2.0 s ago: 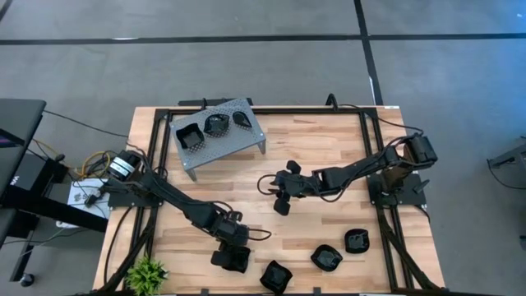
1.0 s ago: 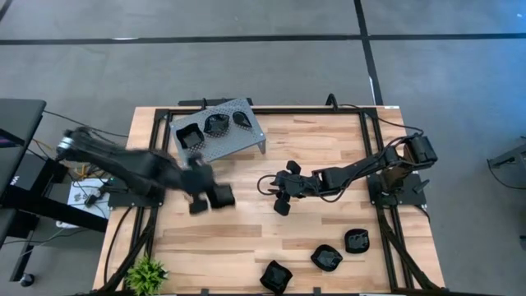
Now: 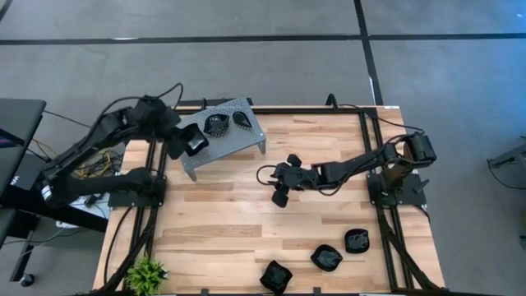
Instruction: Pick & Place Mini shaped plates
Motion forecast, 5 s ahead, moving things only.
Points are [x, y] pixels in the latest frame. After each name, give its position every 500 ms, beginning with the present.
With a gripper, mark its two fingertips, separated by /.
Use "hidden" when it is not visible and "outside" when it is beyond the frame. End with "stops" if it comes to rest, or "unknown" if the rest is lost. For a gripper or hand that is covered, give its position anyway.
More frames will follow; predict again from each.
robot's left gripper: [184, 133]/[184, 133] [179, 127]/[179, 128] [179, 127]/[179, 127] [179, 126]/[179, 128] [183, 130]/[184, 134] [198, 158]/[196, 162] [244, 188]/[242, 192] [245, 202]/[244, 206] [248, 194]/[247, 198] stops
robot's right gripper: [268, 183]/[270, 178] [268, 184]/[270, 179] [268, 189]/[270, 184] [268, 189]/[270, 184] [268, 189]/[270, 184] [261, 188]/[263, 183] [261, 205]/[262, 199] [275, 258]/[275, 251] [282, 283]/[281, 276] [291, 291]/[288, 284] [288, 285]/[286, 279]

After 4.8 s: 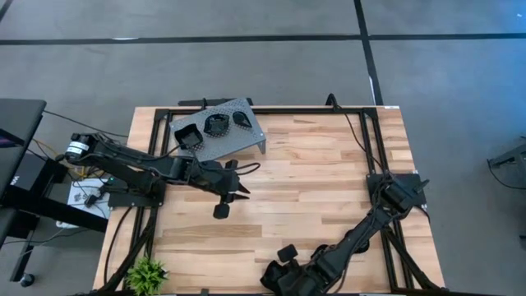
black square mini plate: [276, 277] [276, 276] [275, 271] [271, 249] [267, 227] [264, 214] [263, 214] stops
robot's left gripper: [249, 194]/[248, 198] [250, 194]/[249, 198] [250, 194]/[249, 198] [250, 193]/[249, 198] [247, 211]/[244, 215] [255, 216]/[249, 223] [255, 216]/[253, 220] [255, 217]/[252, 220] [255, 216]/[252, 221] [253, 219]/[253, 219] [250, 218]/[250, 219]
robot's right gripper: [287, 283]/[284, 277] [292, 289]/[289, 283] [292, 281]/[288, 276] [287, 262]/[286, 262] [285, 223]/[285, 223] [272, 221]/[272, 221] [271, 221]/[271, 221] [270, 221]/[270, 221] [269, 222]/[269, 222] [269, 222]/[269, 221] [268, 223]/[266, 216]

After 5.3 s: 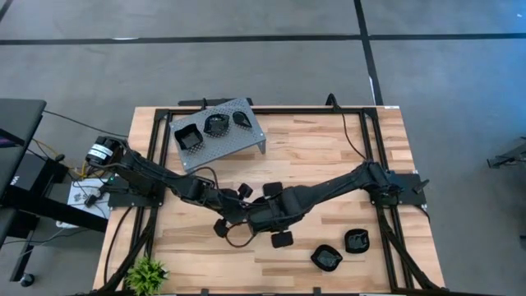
black square mini plate: [261, 209] [260, 184] [225, 160] [190, 135] stops
robot's left gripper: [251, 218]/[250, 218] [252, 196]/[252, 196] [221, 145]/[221, 145] [188, 131]/[188, 131] [189, 141]/[190, 142] [193, 137]/[196, 141] [233, 166]/[234, 171] [239, 175]/[239, 180] [239, 171]/[239, 176] stops
robot's right gripper: [272, 221]/[270, 212] [292, 219]/[291, 212] [312, 188]/[313, 183] [293, 192]/[294, 188] [292, 189]/[293, 186] [287, 184]/[288, 181] [284, 179]/[285, 176] [277, 194]/[278, 190] [259, 209]/[260, 202] [264, 241]/[263, 232] [288, 274]/[288, 267]

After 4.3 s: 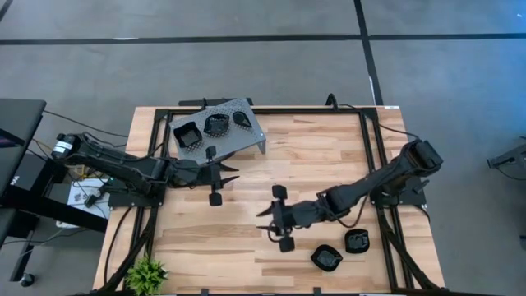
black leaf-shaped mini plate: [326, 257] [326, 257] [326, 257] [326, 257] [326, 257] [326, 257] [326, 257] [326, 256] [314, 243] [287, 216] [259, 190]
robot's left gripper: [239, 171]/[239, 176] [240, 170]/[240, 175] [241, 169]/[241, 174] [241, 169]/[242, 174] [241, 168]/[242, 173] [242, 166]/[243, 171] [242, 158]/[243, 163] [242, 156]/[243, 161] [242, 156]/[243, 161] [236, 160]/[237, 166] [217, 155]/[218, 161]
robot's right gripper: [257, 224]/[256, 215] [283, 274]/[280, 267] [309, 277]/[310, 272] [326, 288]/[328, 283] [318, 279]/[321, 275] [340, 259]/[344, 254] [327, 279]/[331, 270] [323, 277]/[327, 266] [326, 266]/[330, 256] [319, 254]/[319, 253] [264, 201]/[264, 200]

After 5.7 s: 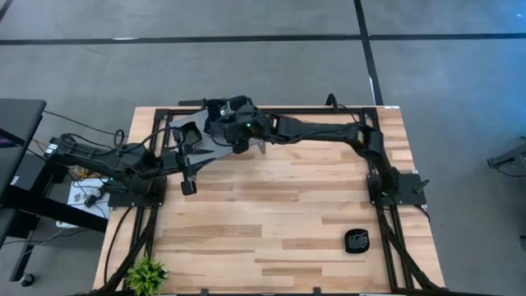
black leaf-shaped mini plate: [217, 112] [218, 117] [218, 119] stops
robot's right gripper: [223, 123]/[223, 123] [221, 125]/[221, 124] [221, 126]/[221, 125] [219, 133]/[219, 132] [218, 135]/[218, 131] [221, 137]/[220, 131] [275, 164]/[276, 159] [327, 211]/[328, 206] [359, 260]/[360, 255] [363, 255]/[363, 250] [361, 251]/[360, 246]

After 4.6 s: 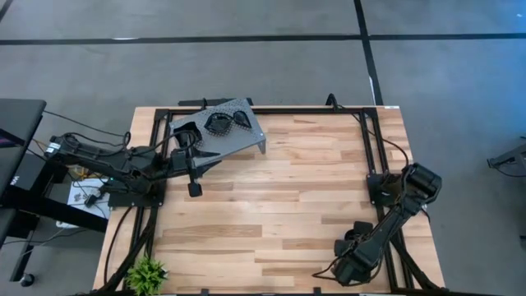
black leaf-shaped mini plate: [357, 241] [357, 241] [357, 241] [357, 241] [357, 241] [334, 229] [298, 209] [254, 149] [232, 120] [228, 115] [226, 116]
robot's right gripper: [363, 253]/[364, 249] [361, 255]/[360, 250] [366, 259]/[366, 254] [363, 262]/[363, 257] [360, 259]/[360, 254] [356, 251]/[356, 249] [318, 236]/[318, 236] [252, 160]/[252, 160] [228, 128]/[228, 128] [222, 122]/[222, 122] [221, 126]/[221, 125]

